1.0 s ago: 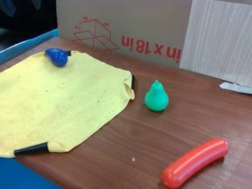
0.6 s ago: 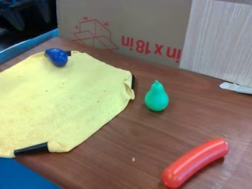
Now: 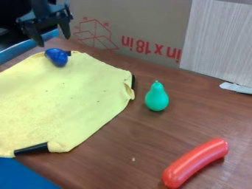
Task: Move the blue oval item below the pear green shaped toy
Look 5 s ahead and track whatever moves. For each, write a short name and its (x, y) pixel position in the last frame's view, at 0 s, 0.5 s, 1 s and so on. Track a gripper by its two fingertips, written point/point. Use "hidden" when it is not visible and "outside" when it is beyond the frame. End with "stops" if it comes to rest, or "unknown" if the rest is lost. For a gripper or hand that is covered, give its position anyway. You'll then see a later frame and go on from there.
blue oval toy: (57, 57) (57, 57) (57, 57) (58, 57) (61, 62) (67, 73) (74, 83) (85, 102) (101, 127) (116, 137) (131, 138)
robot gripper: (42, 47)/(68, 39) (47, 55)/(72, 47) (49, 61)/(73, 54) (50, 66)/(73, 59) (53, 73)/(75, 67) (57, 83)/(82, 79) (62, 94)/(90, 91) (73, 112)/(102, 111) (87, 134)/(118, 137) (101, 143)/(135, 146) (115, 142)/(153, 144)

